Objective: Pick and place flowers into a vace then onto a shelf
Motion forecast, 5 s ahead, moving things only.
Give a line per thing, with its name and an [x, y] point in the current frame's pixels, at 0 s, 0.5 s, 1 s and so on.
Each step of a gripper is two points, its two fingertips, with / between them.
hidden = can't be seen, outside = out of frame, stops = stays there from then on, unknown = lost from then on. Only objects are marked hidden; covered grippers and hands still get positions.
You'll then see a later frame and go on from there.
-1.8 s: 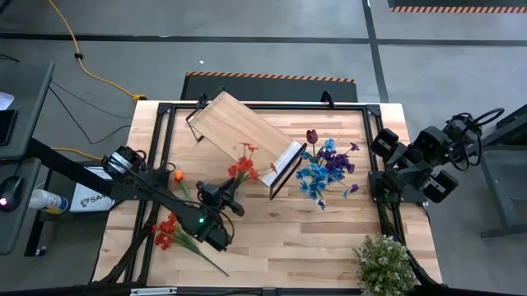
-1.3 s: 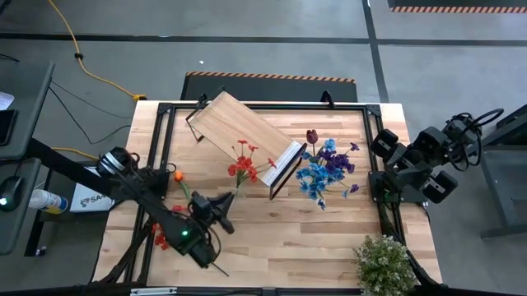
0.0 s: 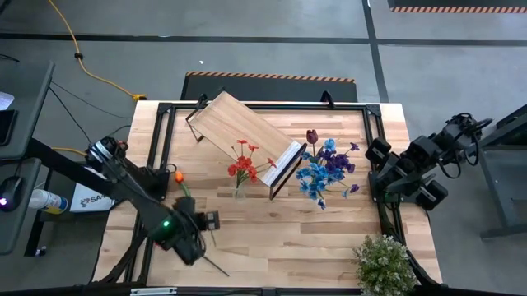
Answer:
robot's left gripper: [202, 220]/[207, 219] [189, 199]/[194, 198] [193, 199]/[197, 198] [195, 195]/[200, 194] [197, 192]/[202, 190] [192, 193]/[207, 191] [180, 204]/[197, 198] [187, 207]/[203, 200] [189, 205]/[205, 199] stops

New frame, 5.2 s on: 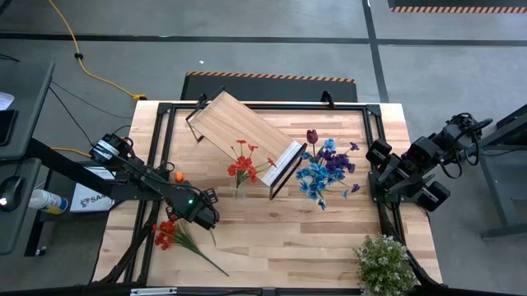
orange tulip: [195, 207] [195, 207] [198, 204] [202, 201] [208, 200] [202, 192] [207, 192] [222, 173] [227, 164] [229, 160] [231, 157]
robot's left gripper: [191, 205]/[206, 198] [190, 205]/[206, 198] [193, 203]/[204, 198] [201, 199]/[205, 196] [207, 195]/[208, 195] [197, 187]/[198, 186] [205, 189]/[206, 189] [222, 172]/[223, 173] [226, 156]/[228, 157] [229, 152]/[230, 153] [229, 151]/[230, 151]
robot's right gripper: [386, 192]/[377, 184] [386, 192]/[377, 184] [385, 191]/[376, 183] [385, 190]/[376, 183] [385, 190]/[376, 183] [385, 191]/[377, 184] [385, 193]/[376, 185] [384, 193]/[375, 186] [384, 193]/[376, 186] [383, 192]/[374, 184] [375, 183]/[368, 175]

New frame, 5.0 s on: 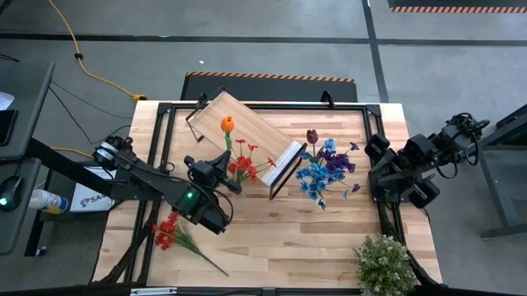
orange tulip: [231, 157] [233, 153] [235, 154] [238, 158] [238, 161] stops
robot's left gripper: [229, 151]/[230, 151] [231, 144]/[232, 144] [235, 149]/[236, 149] [237, 153]/[240, 155] [236, 157]/[241, 159] [233, 161]/[239, 163] [230, 177]/[235, 182] [227, 202]/[232, 206] [206, 241]/[212, 239] [213, 250]/[219, 249] [212, 251]/[224, 251]
robot's right gripper: [375, 183]/[368, 175] [368, 174]/[362, 166] [368, 174]/[363, 166] [371, 178]/[364, 170] [373, 180]/[366, 173] [375, 183]/[368, 175] [375, 184]/[368, 176] [378, 187]/[370, 180] [374, 190]/[367, 182] [372, 192]/[365, 184] [375, 196]/[367, 188]

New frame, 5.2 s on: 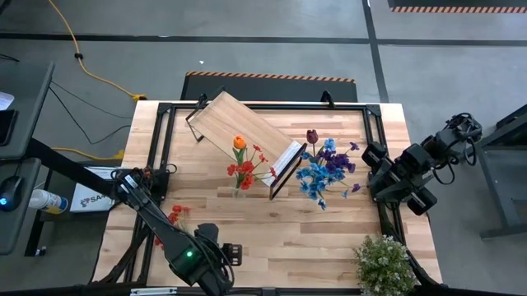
large red flower bunch: [183, 238] [183, 238] [183, 238] [183, 238] [183, 238] [183, 237] [185, 234] [191, 226] [197, 219] [202, 209] [207, 198]
robot's left gripper: [211, 251]/[229, 251] [198, 259]/[221, 251] [190, 263]/[211, 254] [195, 258]/[214, 248] [193, 255]/[213, 247] [192, 248]/[212, 240] [192, 245]/[212, 237] [199, 243]/[211, 237] [210, 238]/[211, 237] [199, 231]/[200, 230] [211, 221]/[212, 221]

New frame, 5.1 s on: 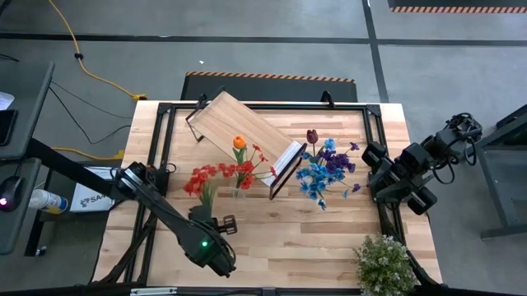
large red flower bunch: [208, 196] [208, 178] [207, 160] [201, 140] [202, 132] [210, 132] [211, 132] [214, 136] [220, 143] [224, 147] [226, 143]
robot's left gripper: [210, 221]/[212, 221] [201, 222]/[203, 222] [208, 201]/[210, 201] [207, 160]/[209, 160] [214, 164]/[215, 166] [217, 156]/[219, 157] [221, 153]/[222, 154] [224, 158]/[225, 158] [228, 163]/[230, 163] [229, 166]/[234, 169] [228, 170]/[236, 174]
robot's right gripper: [375, 195]/[367, 187] [374, 195]/[367, 187] [375, 195]/[367, 188] [375, 196]/[367, 188] [372, 192]/[365, 185] [369, 187]/[362, 180] stops

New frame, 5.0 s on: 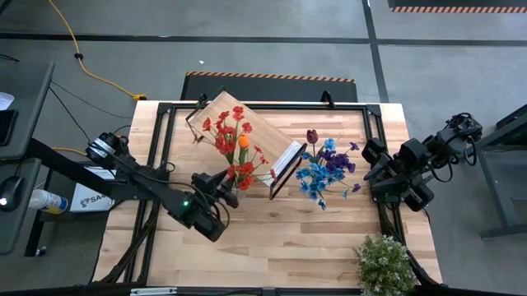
robot's left gripper: [228, 170]/[236, 174] [221, 181]/[236, 191] [215, 194]/[227, 209] [210, 176]/[222, 188] [198, 155]/[208, 165] [216, 194]/[218, 212] [217, 201]/[222, 223] [216, 195]/[223, 217] [219, 199]/[226, 221] [219, 202]/[225, 224] [220, 204]/[226, 226]
robot's right gripper: [370, 187]/[364, 179] [371, 187]/[364, 180] [371, 187]/[364, 180] [371, 186]/[364, 178] [377, 181]/[370, 173] [389, 173]/[382, 164] [387, 173]/[381, 165] [382, 174]/[375, 165] [381, 172]/[374, 163] [384, 169]/[378, 160] [384, 169]/[378, 160]

